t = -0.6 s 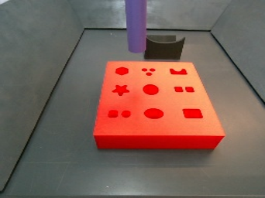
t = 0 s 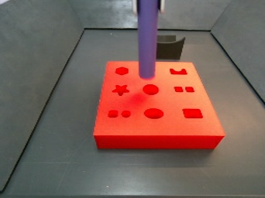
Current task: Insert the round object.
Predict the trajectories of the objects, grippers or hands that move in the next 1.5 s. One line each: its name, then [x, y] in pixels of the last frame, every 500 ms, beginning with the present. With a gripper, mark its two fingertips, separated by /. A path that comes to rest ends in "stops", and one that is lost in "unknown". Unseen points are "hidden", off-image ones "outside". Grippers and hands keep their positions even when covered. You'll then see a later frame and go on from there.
purple cylinder: [147, 36] [155, 48] [157, 54] [149, 57]
robot gripper: [135, 14]/[162, 12] [145, 34]/[170, 33] [146, 40]/[171, 41] [137, 45]/[161, 45]

